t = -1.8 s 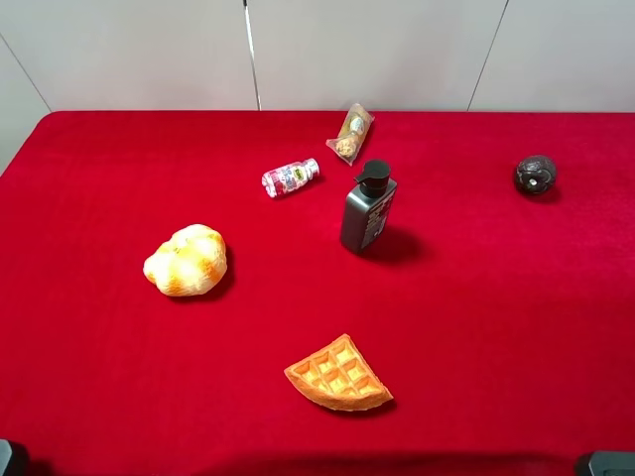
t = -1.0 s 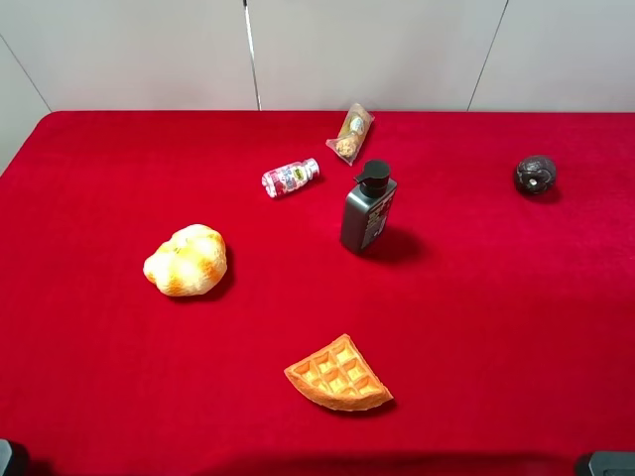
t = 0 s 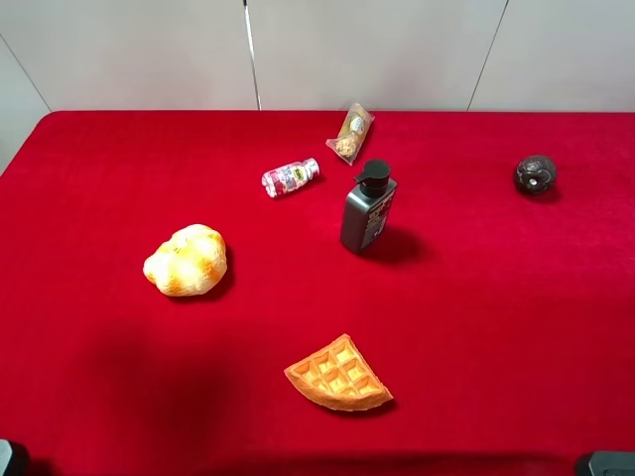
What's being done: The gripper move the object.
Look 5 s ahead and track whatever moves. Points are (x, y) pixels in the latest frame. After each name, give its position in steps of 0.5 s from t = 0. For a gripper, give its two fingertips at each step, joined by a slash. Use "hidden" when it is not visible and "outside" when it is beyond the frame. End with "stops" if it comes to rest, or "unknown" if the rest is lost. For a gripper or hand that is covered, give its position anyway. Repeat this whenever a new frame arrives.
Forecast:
black robot gripper: outside (101, 94)/(31, 60) (170, 101)/(105, 69) (225, 112)/(165, 80) (240, 129)/(188, 94) (263, 145)/(217, 108) (284, 157)/(243, 119) (296, 172)/(260, 136) (294, 196)/(263, 158) (293, 207)/(269, 170) (290, 203)/(275, 175)

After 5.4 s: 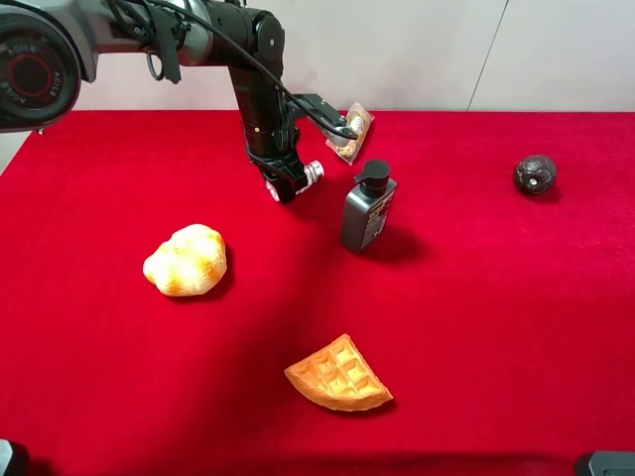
small white and pink drink bottle: (295, 181) (295, 171) (297, 149) (299, 101) (326, 63) (385, 59) (458, 99) (496, 167) (483, 220) (460, 266) (437, 313)
black robot gripper: (288, 201)/(278, 178) (287, 191)/(278, 167) (289, 170)/(279, 146) (292, 126)/(281, 102) (319, 95)/(306, 68) (373, 96)/(358, 66) (442, 140)/(427, 105) (475, 204)/(461, 166) (465, 253)/(453, 215) (446, 296)/(435, 260) (426, 340)/(418, 305)

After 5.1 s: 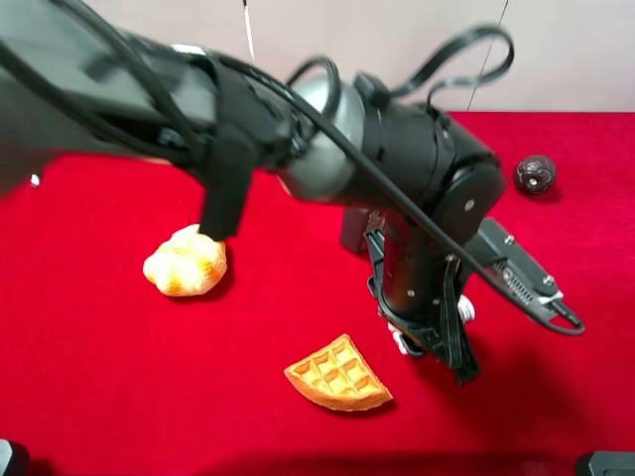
small white and pink drink bottle: (432, 324) (434, 332) (431, 335) stops
black robot gripper: (422, 350)/(414, 315) (424, 359)/(416, 323) (427, 364)/(411, 318) (429, 372)/(402, 312) (427, 382)/(384, 306) (430, 379)/(381, 304) (434, 357)/(380, 277) (426, 316)/(368, 237) (396, 283)/(336, 206) (362, 242)/(300, 171) (280, 229)/(207, 156)

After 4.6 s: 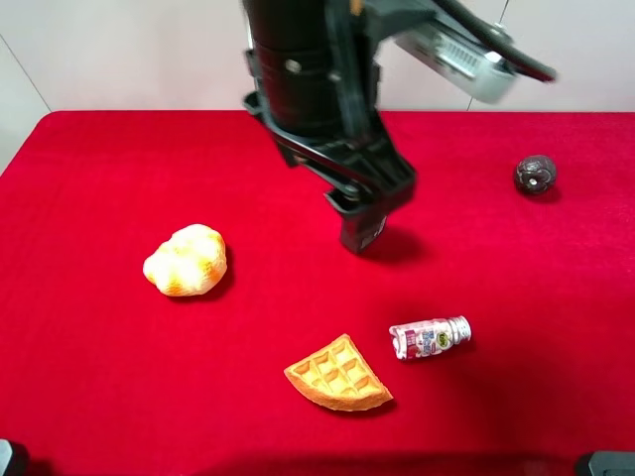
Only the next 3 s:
black robot gripper: (355, 234)/(293, 165) (262, 227)/(186, 154) (164, 232)/(100, 158) (62, 247)/(31, 176) outside outside outside

